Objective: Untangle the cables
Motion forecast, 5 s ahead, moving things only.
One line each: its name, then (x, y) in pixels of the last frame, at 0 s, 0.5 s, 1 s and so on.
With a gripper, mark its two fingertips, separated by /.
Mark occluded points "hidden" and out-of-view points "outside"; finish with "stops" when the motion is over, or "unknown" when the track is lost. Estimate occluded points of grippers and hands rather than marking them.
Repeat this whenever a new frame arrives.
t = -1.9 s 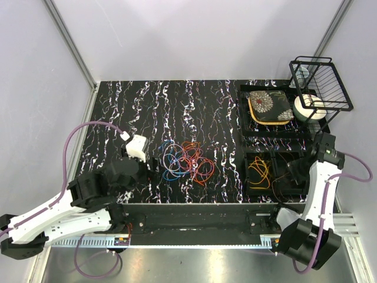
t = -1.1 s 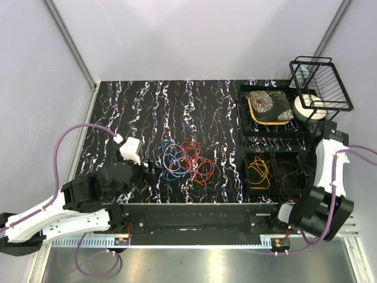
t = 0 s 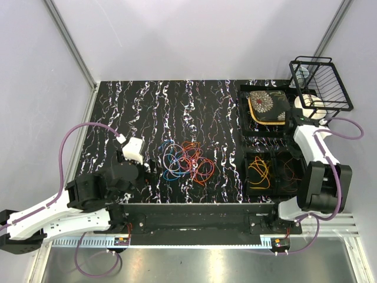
left gripper: (153, 163)/(154, 179) (152, 163)/(153, 179) (151, 163)/(152, 180) (156, 163)/(156, 180) (166, 166)/(163, 182) (167, 167)/(164, 184) (165, 169)/(162, 185) (166, 170)/(163, 186) (172, 171)/(167, 188) (173, 172)/(169, 188) (176, 172)/(171, 188)
right gripper: (289, 152)/(295, 158) (281, 154)/(290, 162) (283, 152)/(292, 162) (282, 140)/(292, 154) (287, 157)/(293, 174) (291, 166)/(295, 181) (292, 171)/(295, 186) (290, 172)/(293, 187) (288, 168)/(292, 183) (283, 159)/(288, 174) (279, 154)/(285, 171)

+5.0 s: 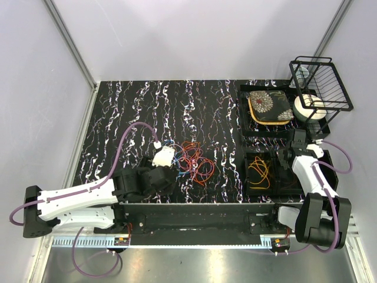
brown cable: (290, 175) (290, 175) (290, 174) (288, 172) (288, 171) (289, 171) (293, 172) (293, 173) (291, 173) (288, 167) (285, 161)
black three-compartment bin: (289, 173) (289, 173) (289, 173) (289, 173) (289, 173) (290, 173) (293, 175) (293, 175) (292, 175) (289, 169) (286, 163)
yellow cable: (259, 173) (259, 173) (259, 173) (259, 173) (259, 173) (260, 173) (264, 177) (265, 179) (264, 181) (259, 172) (256, 164)
left gripper: (176, 173)/(171, 188) (175, 170)/(170, 185) (171, 167)/(167, 183) (162, 165)/(160, 182) (161, 165)/(159, 182) (162, 166)/(160, 182) (165, 166)/(162, 182) (166, 166)/(163, 182) stops
right gripper: (279, 154)/(285, 170) (280, 155)/(289, 175) (282, 153)/(294, 176) (281, 139)/(294, 161) (282, 138)/(293, 155) (282, 144)/(291, 158) (283, 147)/(292, 161) (282, 154)/(291, 169) (280, 159)/(288, 174) (278, 155)/(284, 171) (275, 149)/(280, 166)

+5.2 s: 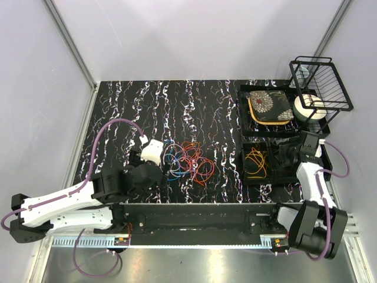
blue cable: (175, 161) (175, 161) (175, 161) (175, 161) (175, 161) (178, 156) (185, 142) (192, 131) (205, 133) (209, 134) (214, 131)
white cable: (178, 160) (178, 160) (178, 160) (178, 160) (178, 160) (179, 160) (181, 163) (183, 167) (185, 173) stops
left gripper: (168, 166)/(164, 183) (176, 164)/(172, 179) (186, 162)/(181, 175) (192, 158)/(186, 168) (191, 151)/(185, 158) (188, 142)/(186, 144) (187, 126)/(185, 128) (192, 114)/(191, 116) (204, 114)/(204, 116) (210, 114)/(210, 116) (209, 116)/(209, 122)
right gripper: (274, 148)/(279, 166) (270, 148)/(277, 165) (266, 148)/(275, 165) (262, 147)/(273, 163) (259, 144)/(269, 157) (254, 141)/(264, 153) (245, 132)/(253, 141) (238, 124)/(241, 129) (221, 114)/(221, 119) (213, 114)/(214, 117) (219, 106)/(220, 109)

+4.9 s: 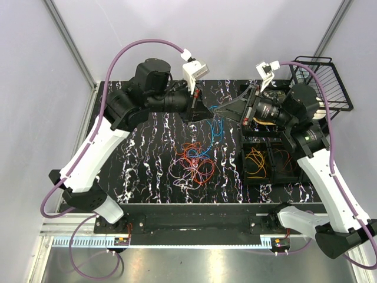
blue cable: (210, 135) (225, 119) (270, 114) (298, 137) (307, 144) (317, 150) (309, 156) (309, 159) stops
left gripper: (214, 114)/(213, 117) (193, 122)/(195, 139) (155, 143)/(159, 165) (150, 154)/(153, 175) (142, 158)/(148, 177) (142, 158)/(148, 178) (145, 157)/(149, 178) (150, 157)/(152, 177) (153, 156)/(153, 177) stops
right gripper: (215, 110)/(216, 112) (233, 95)/(234, 98) (278, 97)/(279, 100) (301, 119)/(303, 121) (308, 122)/(310, 124) (318, 128)/(320, 129) (315, 138)/(316, 140) (311, 143)/(313, 145) (308, 146)/(310, 148) (304, 147)/(307, 149) (302, 144)/(307, 148)

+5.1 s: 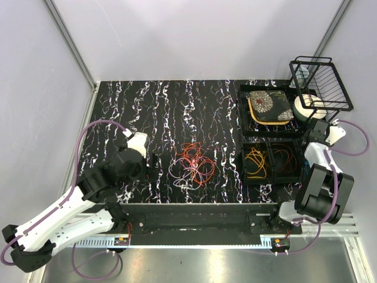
orange cable: (196, 162) (196, 162) (196, 162) (196, 162) (196, 162) (196, 162) (196, 162) (195, 153) (180, 133) (176, 141) (191, 123)
pink cable: (194, 165) (194, 165) (194, 165) (194, 165) (194, 165) (194, 165) (194, 165) (193, 158) (183, 143) (170, 147) (189, 135)
white cable: (185, 173) (185, 173) (185, 173) (185, 173) (185, 173) (185, 173) (185, 173) (186, 176) (187, 178) (189, 182) (189, 183)
left gripper: (155, 155)/(154, 177) (156, 155)/(155, 177) (169, 160)/(168, 180) (187, 159)/(183, 175) (203, 150)/(194, 160) (205, 148)/(197, 156) (202, 150)/(198, 154) (202, 134)/(199, 136) (174, 118)/(172, 120) (185, 115)/(182, 117) (179, 90)/(178, 93)
right gripper: (302, 143)/(307, 148) (300, 130)/(307, 142) (279, 118)/(289, 132) (258, 122)/(272, 137) (253, 128)/(267, 142) (251, 130)/(264, 143) (250, 131)/(264, 143) (249, 131)/(263, 143) (249, 131)/(262, 143) (247, 132)/(259, 143) (234, 132)/(243, 141)

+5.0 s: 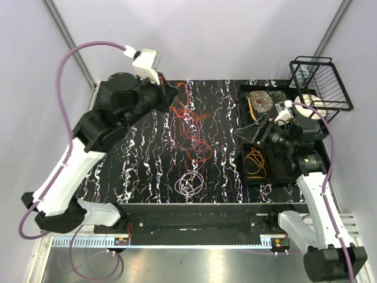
orange cable: (191, 123) (189, 130) (190, 133) (197, 138) (197, 140) (197, 140) (198, 139) (197, 139) (193, 150) (188, 153) (181, 151)
pink cable: (189, 134) (186, 139) (188, 141) (194, 148) (196, 149) (196, 149) (196, 149) (197, 146) (197, 138) (205, 122) (219, 106)
left gripper: (179, 90)/(178, 93) (187, 97)/(185, 99) (190, 102)/(188, 104) (198, 112)/(197, 113) (200, 114)/(199, 115) (200, 114)/(200, 116) (201, 114)/(201, 116) (202, 114)/(201, 116) (191, 134)/(190, 136) (179, 147)/(177, 149) (166, 150)/(163, 152)
right gripper: (234, 132)/(243, 141) (208, 133)/(215, 137) (199, 121)/(205, 125) (202, 121)/(203, 128) (203, 129)/(207, 134) (201, 132)/(206, 137) (199, 135)/(203, 139) (202, 130)/(204, 132) (207, 120)/(208, 122) (224, 88)/(225, 90) (252, 50)/(253, 52)

